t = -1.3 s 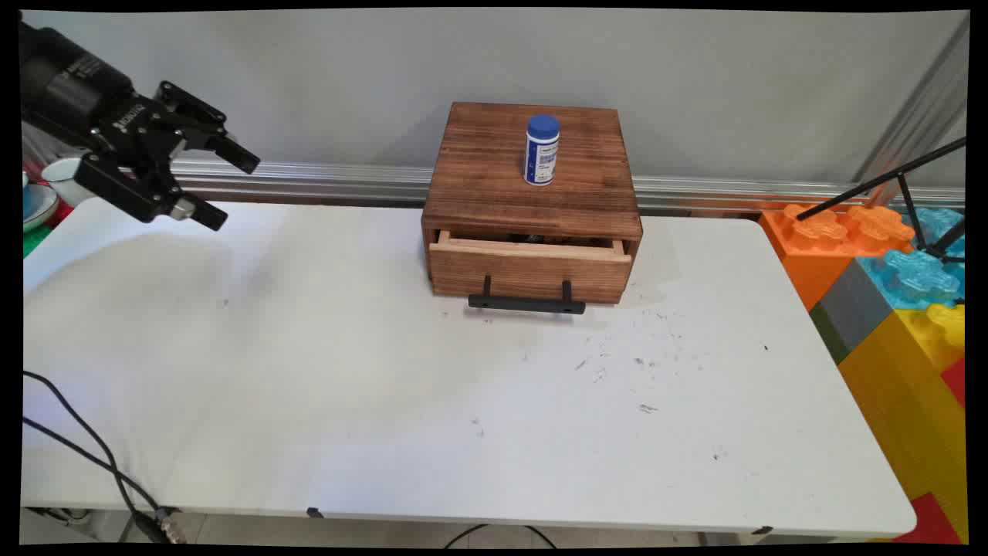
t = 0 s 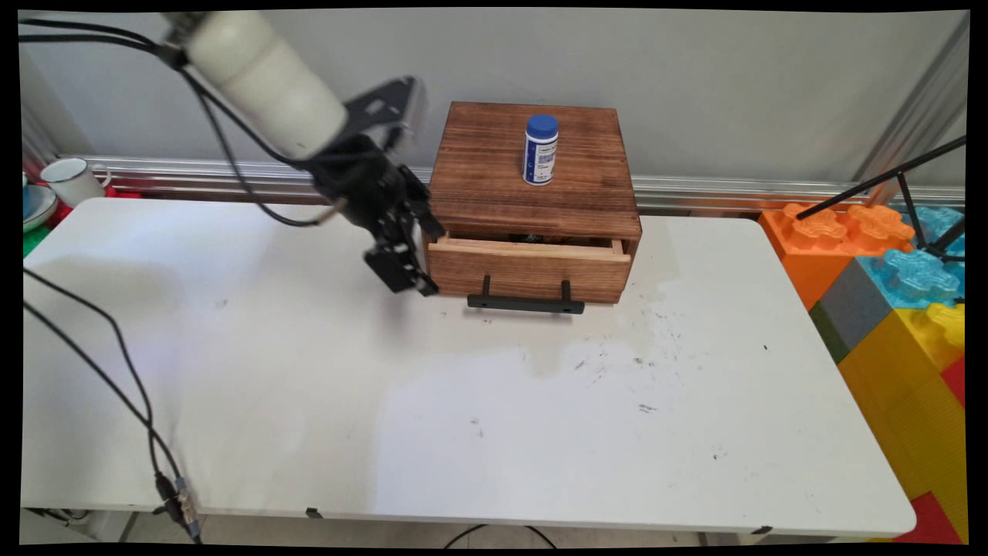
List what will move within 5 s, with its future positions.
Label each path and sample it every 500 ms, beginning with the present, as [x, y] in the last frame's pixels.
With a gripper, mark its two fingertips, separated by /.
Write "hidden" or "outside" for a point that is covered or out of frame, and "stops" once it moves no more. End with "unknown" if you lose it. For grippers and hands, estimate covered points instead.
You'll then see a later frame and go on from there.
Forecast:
wooden drawer with black handle: [531, 236] [531, 236] [531, 236] [531, 236] [531, 239] [531, 248] [531, 262] [531, 278] [531, 298] [531, 319] [531, 338]
black robot gripper: [431, 290]/[438, 233] [476, 313]/[481, 257] [513, 333]/[516, 280] [527, 348]/[529, 294] [531, 361]/[531, 304] [528, 377]/[529, 318] [522, 400]/[525, 336] [517, 426]/[520, 359] [513, 456]/[517, 386] [508, 490]/[514, 416] [502, 519]/[509, 442]

